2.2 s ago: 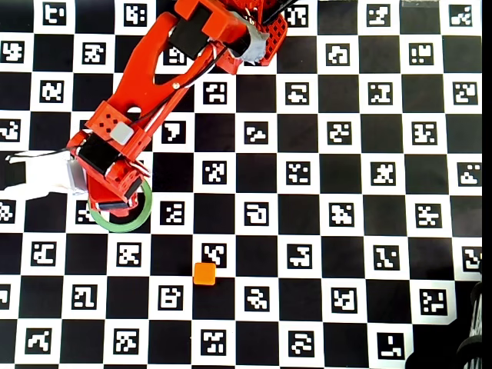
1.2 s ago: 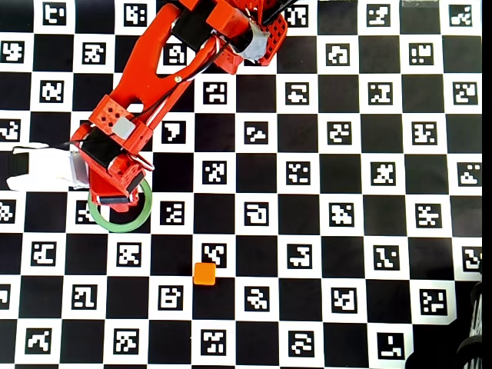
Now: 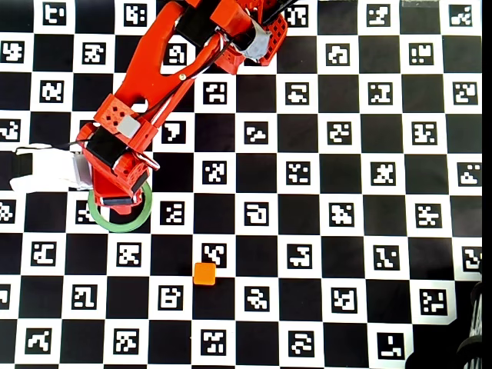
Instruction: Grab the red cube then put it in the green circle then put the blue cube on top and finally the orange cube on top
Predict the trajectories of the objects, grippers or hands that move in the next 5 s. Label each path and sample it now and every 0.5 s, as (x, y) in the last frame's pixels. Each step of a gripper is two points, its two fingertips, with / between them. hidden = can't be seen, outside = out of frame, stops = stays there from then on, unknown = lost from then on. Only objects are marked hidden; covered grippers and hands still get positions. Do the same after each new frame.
red robot gripper: (123, 186)/(124, 208) (124, 185)/(125, 207) (125, 184)/(127, 207) (128, 181)/(131, 211) (131, 178)/(135, 216) (138, 174)/(141, 214) (177, 197)/(179, 240) (198, 230)/(199, 274) (208, 258)/(210, 303) (213, 267)/(216, 310) (211, 266)/(212, 309)

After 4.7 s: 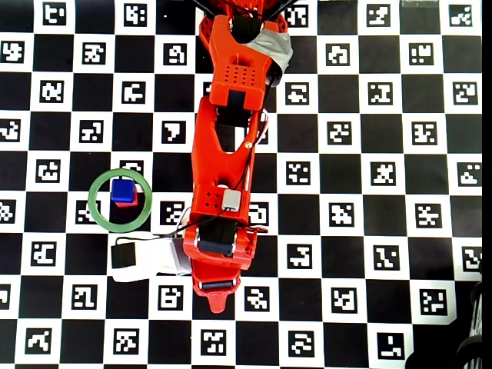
red robot gripper: (215, 268)/(218, 311) (208, 264)/(209, 307) (205, 263)/(205, 307) (205, 264)/(204, 311) (205, 264)/(204, 292) (197, 248)/(197, 269) (184, 222)/(184, 242) (169, 194)/(171, 214) (150, 177)/(152, 197) (128, 173)/(130, 193) (118, 179)/(121, 199)

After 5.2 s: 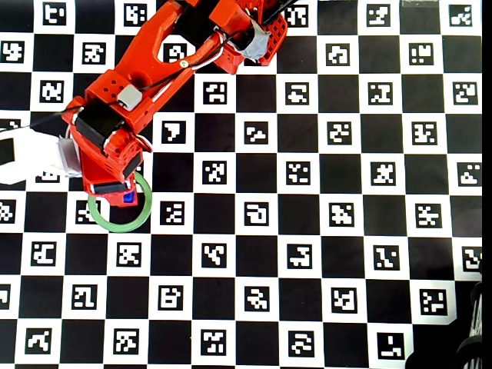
red robot gripper: (115, 181)/(117, 201) (108, 171)/(109, 191) (110, 177)/(111, 197) (113, 181)/(113, 202) (114, 182)/(114, 203) (114, 183)/(115, 204) (115, 184)/(116, 206) stops

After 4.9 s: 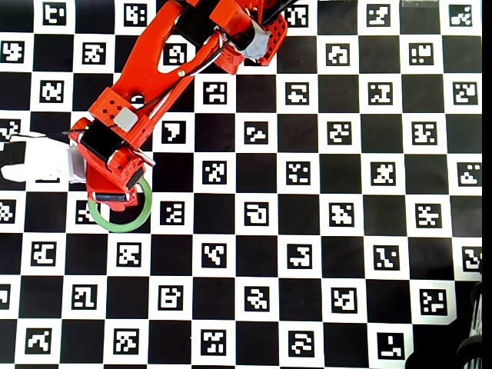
red robot gripper: (117, 184)/(118, 205) (118, 183)/(119, 221) (118, 177)/(120, 218) (131, 167)/(131, 209) (167, 161)/(165, 199) (204, 156)/(204, 180) (231, 150)/(239, 154) (234, 140)/(244, 142) (233, 136)/(243, 138) (231, 134)/(241, 135) (229, 133)/(239, 133)

